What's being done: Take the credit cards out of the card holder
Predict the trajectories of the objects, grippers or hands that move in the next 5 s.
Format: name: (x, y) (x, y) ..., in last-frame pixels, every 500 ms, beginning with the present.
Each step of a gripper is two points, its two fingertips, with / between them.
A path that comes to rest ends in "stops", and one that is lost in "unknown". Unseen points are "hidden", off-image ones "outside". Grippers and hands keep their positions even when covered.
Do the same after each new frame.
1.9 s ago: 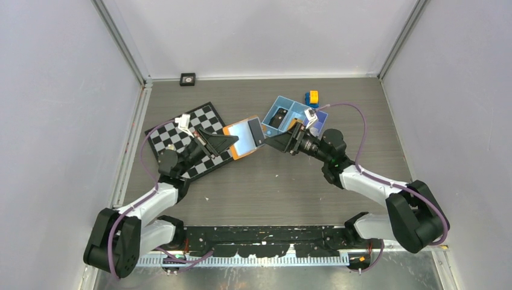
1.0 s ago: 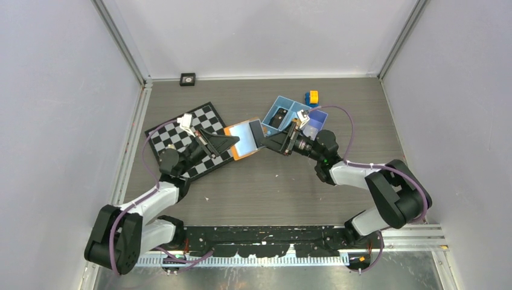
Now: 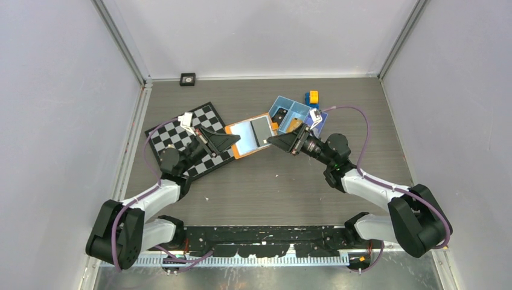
orange card holder: (250, 135) (252, 138) (258, 137) (261, 139) (269, 139) (269, 141) (263, 144) (263, 145) (260, 148) stops
first black credit card: (262, 131) (263, 134) (269, 134) (270, 135) (278, 136) (278, 138) (273, 140) (272, 141) (269, 143) stops
robot's left gripper: (239, 136)/(239, 136) (242, 138)/(242, 138) (234, 142)/(241, 137) (234, 145)/(241, 143) (247, 150)/(257, 150) (250, 151)/(257, 151) (261, 156)/(265, 155) (262, 155)/(265, 154) (250, 150)/(254, 148) (254, 145)/(257, 144) (258, 147)/(260, 145)
robot's right gripper: (269, 139)/(270, 139) (269, 140)/(269, 140) (275, 140)/(276, 140) (276, 141)/(277, 142) (279, 143)/(281, 143) (288, 143)/(289, 144) (277, 145)/(279, 146) (276, 146)/(277, 147) (277, 147)/(278, 148) (270, 152)/(272, 152) (271, 148)/(272, 149)

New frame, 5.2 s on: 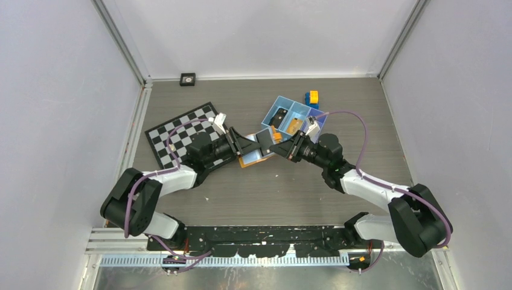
orange card holder: (257, 147) (255, 140) (255, 140) (259, 140) (259, 140) (260, 140) (262, 139) (264, 137) (281, 134) (311, 129) (327, 128)
first black credit card: (266, 142) (265, 135) (264, 136) (266, 137) (266, 137) (266, 137) (266, 137) (265, 136) (264, 138) (266, 130) (269, 116)
robot's left gripper: (259, 146)/(261, 144) (259, 140)/(260, 139) (260, 141)/(260, 141) (264, 143)/(264, 143) (265, 144)/(265, 144) (264, 143)/(264, 143) (261, 141)/(261, 141) (261, 141)/(261, 141) (259, 141)/(259, 140) (262, 134)/(262, 134) (266, 117)/(266, 117)
robot's right gripper: (270, 148)/(271, 148) (269, 143)/(269, 143) (266, 142)/(267, 143) (270, 143)/(271, 144) (273, 145)/(274, 145) (273, 142)/(274, 143) (275, 139)/(275, 140) (279, 138)/(279, 139) (288, 137)/(289, 137) (321, 138)/(322, 139) (333, 136)/(334, 137)

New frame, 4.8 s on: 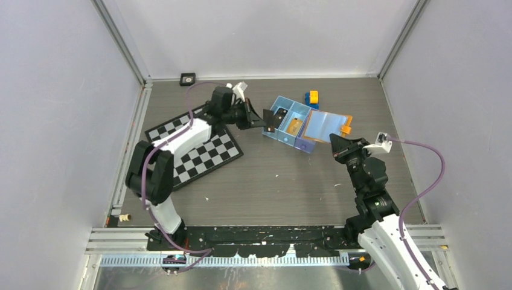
orange card holder: (326, 127) (327, 128) (323, 129) (315, 130) (288, 130) (272, 133) (262, 133) (262, 132) (266, 133) stops
robot's left gripper: (265, 124)/(266, 124) (266, 114)/(267, 114) (269, 124)/(273, 124) (264, 118)/(276, 120) (252, 152)/(269, 154) (261, 145)/(267, 145) (262, 143)/(262, 143) (263, 143)/(263, 143) (265, 144)/(265, 144) (267, 145)/(268, 144) (269, 144)/(270, 144)
robot's right gripper: (332, 135)/(333, 136) (333, 136)/(334, 137) (332, 137)/(333, 137) (322, 136)/(323, 137) (295, 135)/(296, 135) (279, 139)/(280, 139) (273, 143)/(277, 143) (277, 145)/(280, 145) (280, 143)/(288, 145) (293, 135)/(299, 137) (285, 138)/(289, 139)

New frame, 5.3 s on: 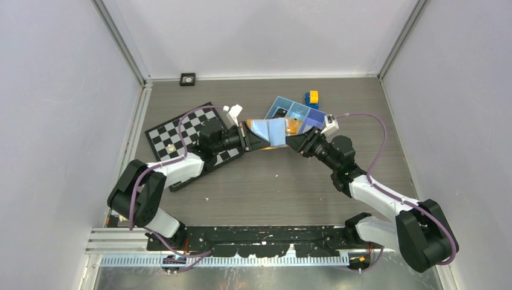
orange card holder: (268, 134) (273, 135) (271, 136) (269, 137) (267, 138) (266, 137) (267, 137) (271, 138) (274, 140) (271, 144) (266, 148)
robot's right gripper: (284, 138)/(287, 140) (277, 143)/(280, 144) (289, 137)/(292, 137) (283, 137)/(284, 137) (276, 138)/(281, 138) (274, 140)/(282, 141) (279, 138)/(280, 138) (280, 143)/(287, 145) (283, 145)/(285, 145) (281, 149)/(282, 149) (276, 150)/(278, 150)

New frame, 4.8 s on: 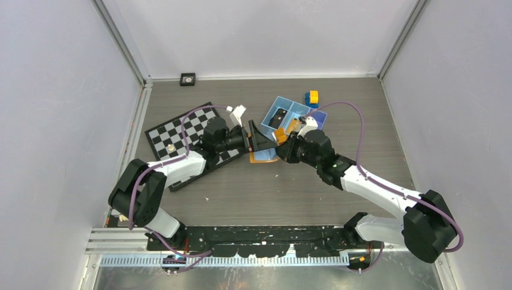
orange card holder: (266, 147) (266, 148) (267, 148) (268, 147) (271, 144) (273, 142) (273, 145) (272, 146) (275, 145) (277, 142) (279, 138)
second black credit card: hidden (266, 149) (267, 149) (267, 147) (269, 144) (269, 143) (266, 145) (266, 146) (268, 144) (270, 142) (272, 138)
robot's left gripper: (267, 146)/(276, 144) (266, 147)/(276, 144) (267, 146)/(275, 144) (267, 144)/(273, 143) (266, 142)/(269, 141) (265, 142)/(266, 142) (262, 145)/(263, 144) (262, 146)/(263, 146) (265, 144)/(266, 143) (267, 142)/(268, 142) (268, 138)/(268, 138)
robot's right gripper: (276, 150)/(277, 150) (273, 152)/(275, 151) (276, 150)/(277, 150) (277, 148)/(279, 148) (280, 146)/(281, 146) (279, 143)/(288, 145) (297, 137)/(308, 141) (264, 150)/(269, 150) (282, 138)/(286, 140) (277, 138)/(279, 139) (278, 135)/(279, 135)

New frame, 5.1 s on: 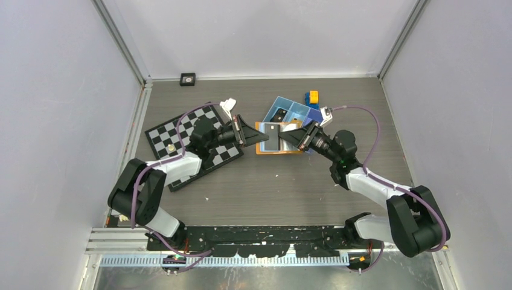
orange card holder: (279, 138) (278, 136) (277, 137) (275, 137) (275, 137) (274, 138) (275, 138) (273, 138) (271, 138) (269, 137) (263, 137)
second black credit card: (272, 138) (271, 136) (270, 137) (270, 137) (269, 136) (269, 137) (269, 138) (273, 137) (274, 136) (276, 135) (283, 136)
robot's left gripper: (268, 137)/(269, 137) (268, 136)/(268, 135) (268, 137)/(268, 136) (265, 135)/(265, 135) (265, 135)/(265, 135) (265, 136)/(265, 136) (266, 137)/(266, 137) (264, 136)/(264, 136) (264, 136)/(264, 135) (263, 135)/(264, 135) (255, 136)/(256, 136)
robot's right gripper: (279, 134)/(280, 134) (279, 132)/(279, 132) (279, 134)/(279, 134) (283, 132)/(283, 132) (279, 132)/(279, 134) (275, 136)/(275, 136) (277, 136)/(277, 136) (282, 134)/(282, 134) (279, 133)/(280, 135) (277, 134)/(277, 134) (292, 133)/(292, 133)

